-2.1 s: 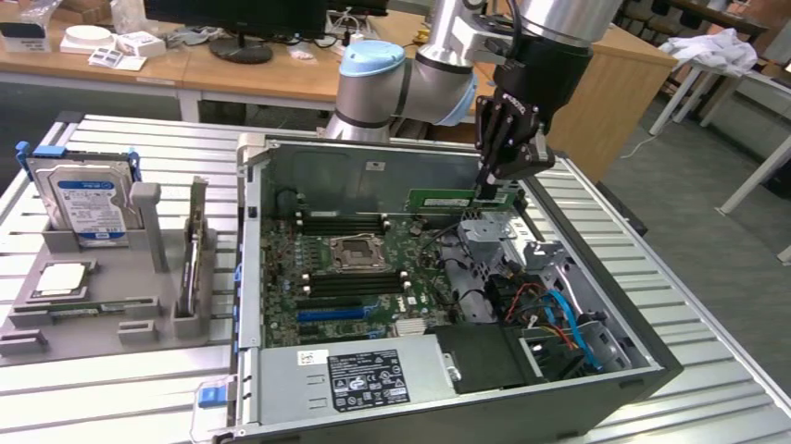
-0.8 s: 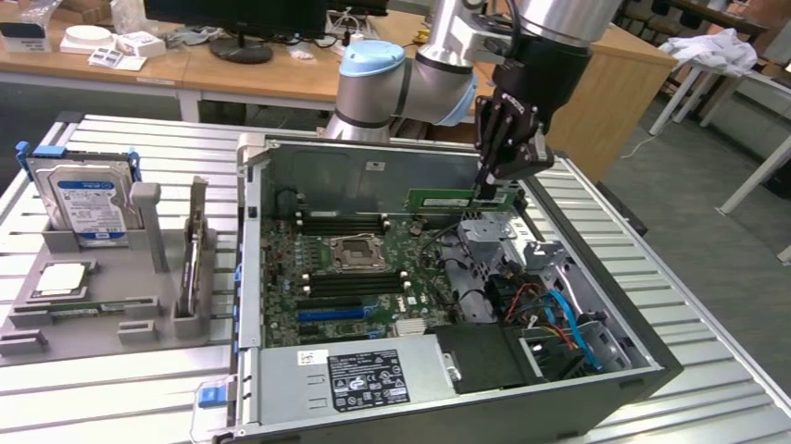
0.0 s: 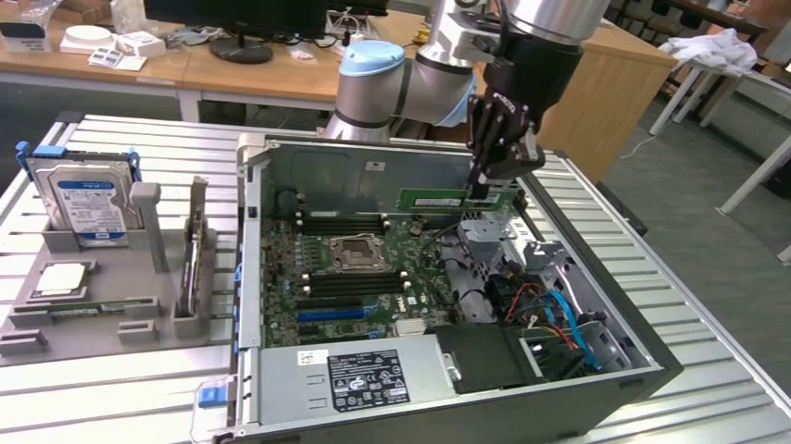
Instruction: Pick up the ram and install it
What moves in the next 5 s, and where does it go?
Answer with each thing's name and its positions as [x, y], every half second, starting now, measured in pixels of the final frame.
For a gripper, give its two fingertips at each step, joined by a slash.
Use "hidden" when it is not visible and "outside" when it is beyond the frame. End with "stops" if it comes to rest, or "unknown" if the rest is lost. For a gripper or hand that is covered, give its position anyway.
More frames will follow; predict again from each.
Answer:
green RAM stick: [454, 200] [447, 200] [440, 200] [430, 200] [422, 200] [415, 200] [408, 200] [403, 200] [392, 199] stops
black two-finger gripper: [477, 200]/[475, 195] [471, 200]/[468, 195] [464, 200]/[461, 195] [456, 199]/[453, 194] [448, 199]/[446, 194] [442, 199]/[439, 194] [435, 199]/[433, 194] [430, 198]/[428, 193] [418, 197]/[416, 193] stops

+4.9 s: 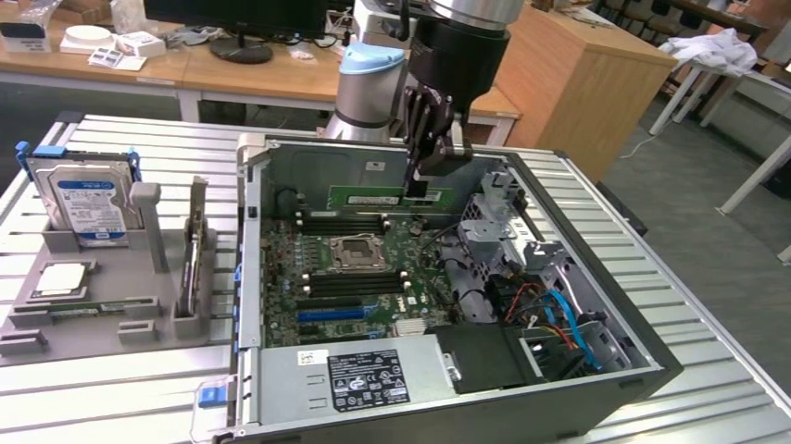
green RAM stick: [389, 199] [388, 197] [387, 195] [386, 194] [385, 190] [383, 187] [381, 182] [380, 178] [378, 174] stops
black two-finger gripper: [415, 197]/[414, 192] [414, 196]/[413, 191] [414, 194]/[412, 189] [413, 192]/[412, 187] [412, 189]/[411, 184] [410, 185]/[408, 180] [407, 181]/[405, 176] [404, 177]/[403, 172] [402, 173]/[401, 168] stops

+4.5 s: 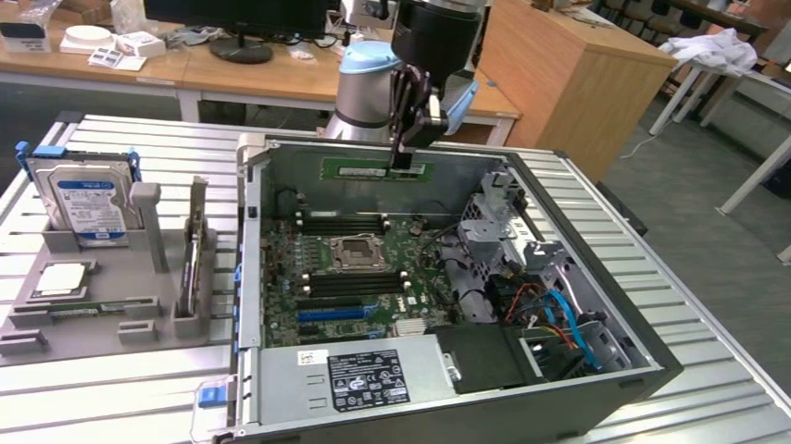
black two-finger gripper: [400, 169]/[399, 164] [399, 167]/[398, 162] [398, 166]/[397, 161] [398, 164]/[396, 159] [397, 163]/[395, 158] [396, 166]/[394, 161] [395, 169]/[394, 164] [394, 171]/[393, 166] [393, 174]/[392, 169] [392, 178]/[391, 173] [391, 181]/[389, 176]

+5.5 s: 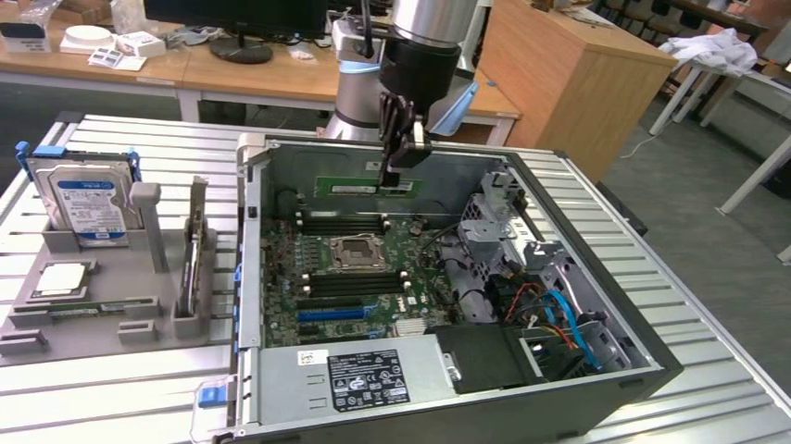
green RAM stick: [367, 187] [367, 191] [365, 195] [365, 199] [365, 200] [365, 200] [365, 201] [366, 202] stops
black two-finger gripper: [389, 187]/[388, 183] [389, 190]/[388, 185] [388, 194]/[386, 189] [387, 197]/[386, 192] [387, 199]/[386, 194] [387, 200]/[386, 195] [387, 201]/[386, 196] stops

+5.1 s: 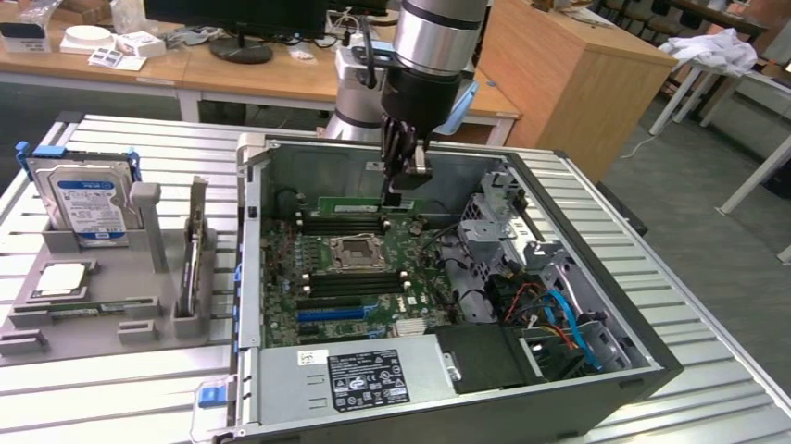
black two-finger gripper: [392, 206]/[391, 201] [390, 209]/[389, 204] [390, 212]/[388, 207] [389, 213]/[388, 208] [389, 213]/[388, 208] [389, 213]/[387, 208] [388, 213]/[387, 208] [388, 214]/[387, 209] [388, 216]/[387, 211] stops

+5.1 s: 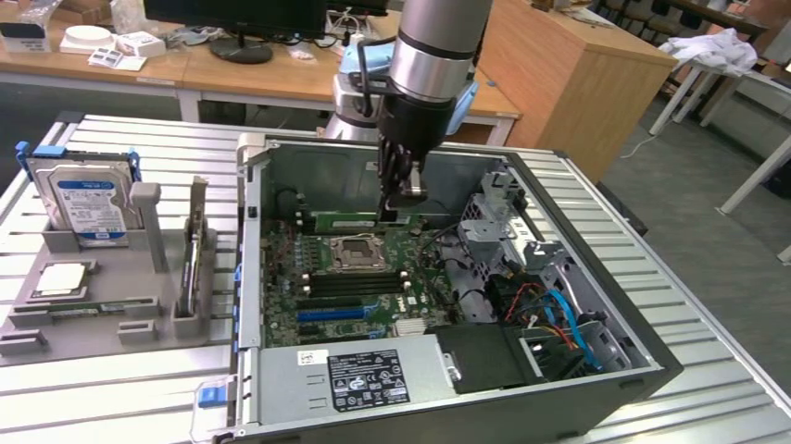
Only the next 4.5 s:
green RAM stick: [366, 222] [365, 226] [365, 229] [365, 233] [364, 236] stops
black two-finger gripper: [388, 222]/[387, 217] [387, 226]/[386, 221] [386, 229]/[385, 224] [386, 231]/[384, 227] [385, 235]/[384, 230] stops

